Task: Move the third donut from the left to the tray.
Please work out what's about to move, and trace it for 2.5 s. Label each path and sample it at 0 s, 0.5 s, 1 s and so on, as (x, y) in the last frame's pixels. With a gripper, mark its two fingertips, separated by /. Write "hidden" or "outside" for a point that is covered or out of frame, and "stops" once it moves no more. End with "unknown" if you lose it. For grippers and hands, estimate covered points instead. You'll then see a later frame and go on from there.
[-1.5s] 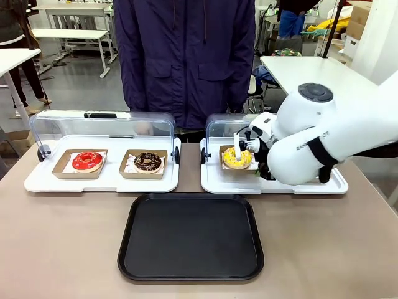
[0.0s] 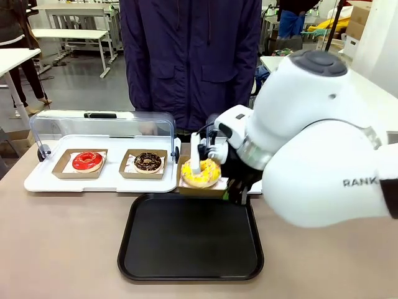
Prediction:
yellow sprinkled donut in paper box: (203, 176) (186, 204) (180, 216) (181, 220) (183, 221) (185, 223)
robot's right gripper: (227, 197)/(227, 198) (211, 226)/(211, 227) (203, 239)/(203, 239) (204, 244)/(204, 244) (207, 232)/(208, 253) (212, 219)/(212, 248)

